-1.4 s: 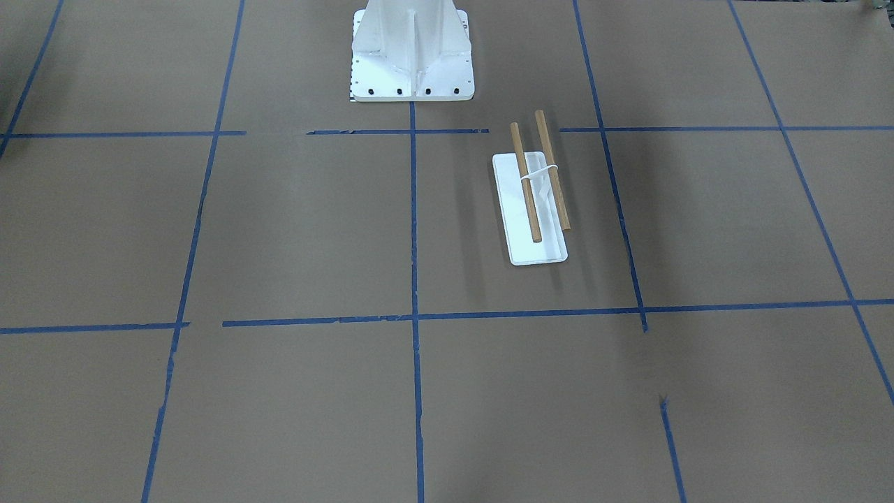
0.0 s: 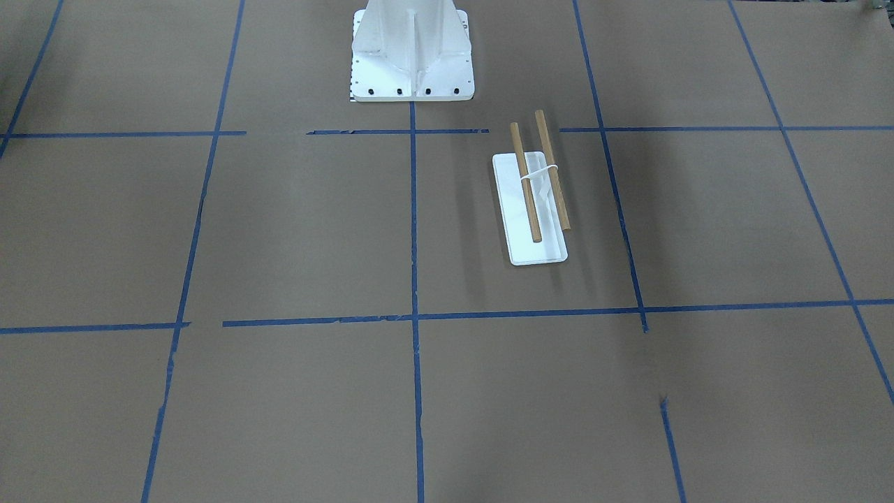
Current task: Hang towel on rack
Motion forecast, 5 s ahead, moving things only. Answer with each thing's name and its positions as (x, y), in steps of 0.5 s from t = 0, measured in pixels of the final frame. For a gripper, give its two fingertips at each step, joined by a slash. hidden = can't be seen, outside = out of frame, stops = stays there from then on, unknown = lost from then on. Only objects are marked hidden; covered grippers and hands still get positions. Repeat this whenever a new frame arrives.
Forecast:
purple towel: hidden hidden hidden (154, 247) (252, 233) (351, 220) (367, 217) (371, 217) (374, 216) (375, 215) (393, 224)
robot's left gripper: outside outside outside/(891, 203) (856, 251)/(797, 222) (706, 258)/(654, 243) (529, 232)/(492, 236) (441, 213)/(406, 224) (416, 197)/(380, 209) (402, 201)/(384, 206) (394, 203)/(394, 203) (406, 198)/(405, 198)
robot's right gripper: outside outside outside (101, 175)/(99, 175) (266, 161)/(264, 161) (337, 153)/(336, 154) (351, 147)/(350, 147) (353, 146)/(351, 147) (353, 145)/(352, 146) (353, 145)/(351, 146) (361, 142)/(332, 156)

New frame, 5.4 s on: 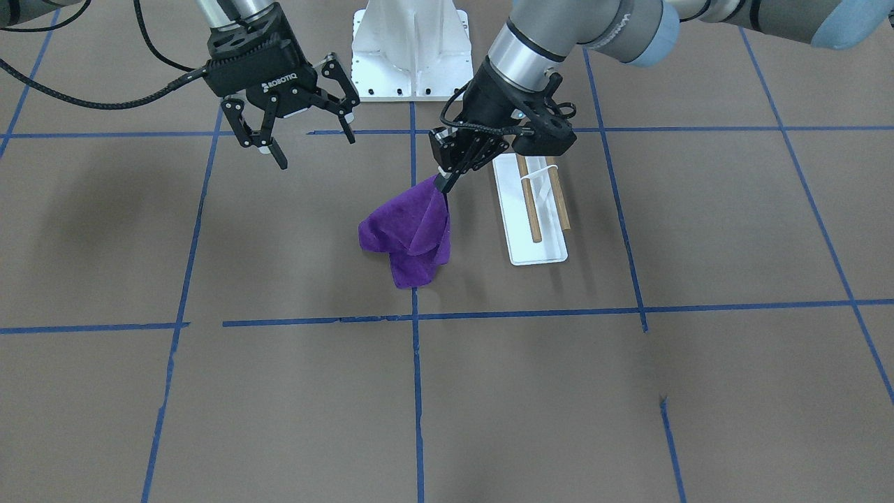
purple towel: (411, 232) (468, 227) (518, 222) (551, 215) (546, 217) (536, 219) stops
robot's left gripper: (441, 188)/(441, 188) (517, 175)/(517, 174) (609, 189)/(609, 189) (652, 199)/(650, 198) (681, 212)/(654, 202) (837, 238)/(774, 219) outside outside outside stops
robot's right gripper: (348, 143)/(286, 166) (269, 194)/(205, 212) (177, 223)/(109, 243) (129, 227)/(59, 248) (100, 237)/(27, 256) outside outside outside stops

